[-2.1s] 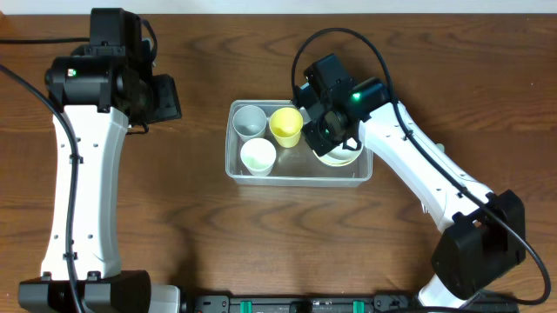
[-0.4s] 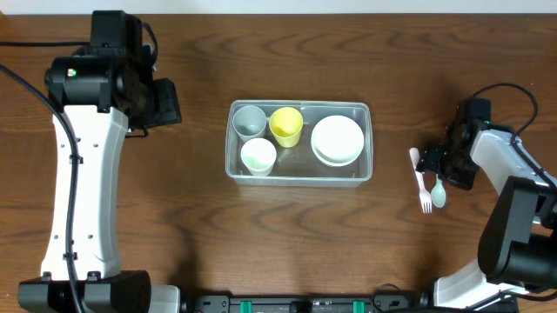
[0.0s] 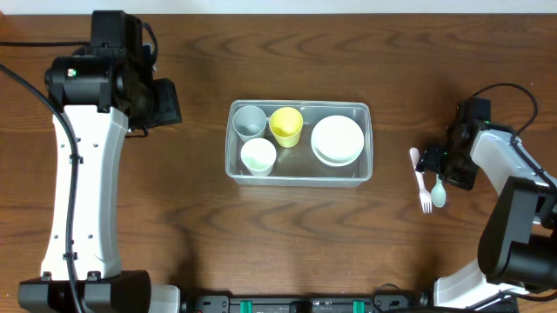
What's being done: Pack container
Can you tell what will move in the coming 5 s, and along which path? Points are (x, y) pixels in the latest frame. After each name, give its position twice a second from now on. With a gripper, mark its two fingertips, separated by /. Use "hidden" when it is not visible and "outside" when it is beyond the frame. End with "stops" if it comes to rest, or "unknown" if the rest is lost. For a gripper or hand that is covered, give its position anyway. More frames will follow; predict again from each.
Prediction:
mint green spoon: (439, 176) (440, 176) (440, 176) (440, 176) (440, 176) (441, 176) (443, 176) (448, 176) (450, 177) (437, 132) (368, 135)
robot's right gripper: (422, 169)/(452, 181) (424, 171)/(454, 183) (421, 167)/(450, 179) (424, 165)/(452, 178) (430, 172)/(457, 186) (434, 174)/(457, 185) (439, 174)/(456, 182) (444, 177)/(451, 180) (446, 178)/(449, 179) (438, 133)/(441, 134) (325, 129)/(327, 126)

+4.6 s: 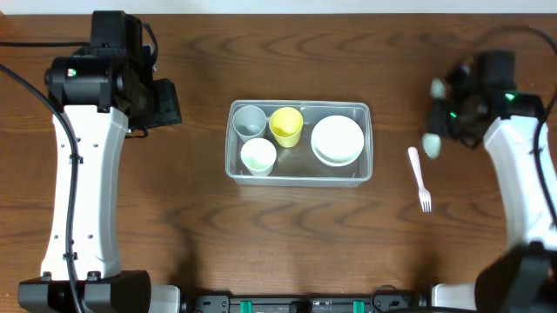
mint green spoon: (434, 119) (358, 137) (312, 160) (308, 171) stops
robot's right gripper: (429, 119)/(433, 120) (318, 134)/(320, 131) (306, 158)/(311, 146) (350, 123)/(374, 110) (400, 160)/(435, 159) (398, 183)/(431, 185) (399, 190)/(429, 193) (403, 192)/(425, 194) (404, 195)/(424, 198) (407, 196)/(421, 198) (408, 196)/(420, 198)

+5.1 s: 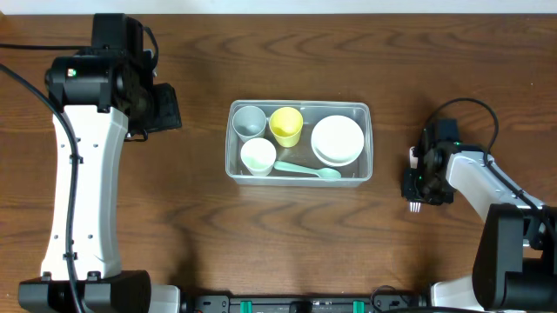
pale pink fork: (414, 179) (415, 179) (410, 130) (315, 110) (309, 135) (303, 160) (298, 180) stops
robot's left gripper: (144, 124)/(173, 118) (144, 124)/(173, 118) (144, 124)/(173, 118) (144, 123)/(173, 117) (144, 123)/(173, 117) (144, 121)/(174, 115) (149, 105)/(199, 102) (147, 114)/(198, 111) (125, 165)/(182, 163) (128, 207)/(182, 201) (128, 207)/(182, 201)
robot's right gripper: (409, 196)/(419, 197) (410, 195)/(419, 196) (404, 143)/(412, 143) (326, 131)/(331, 122) (323, 167)/(326, 154) (318, 128)/(335, 108) (398, 80)/(445, 85) (415, 75)/(466, 80) (423, 154)/(476, 160) (418, 191)/(468, 197) (415, 212)/(464, 218)

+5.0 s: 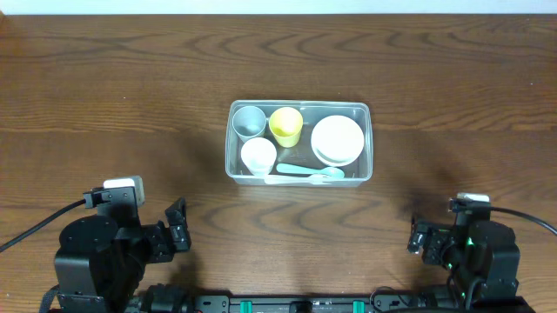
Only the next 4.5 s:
robot's left gripper: (128, 207)/(182, 201) (128, 207)/(182, 201) (128, 207)/(182, 201) (128, 207)/(182, 201) (128, 207)/(182, 201) (128, 207)/(182, 201) (126, 218)/(179, 210) (140, 178)/(187, 174) stops
robot's right gripper: (415, 212)/(464, 218) (421, 192)/(476, 191) (407, 170)/(459, 167) (400, 177)/(450, 171) stops

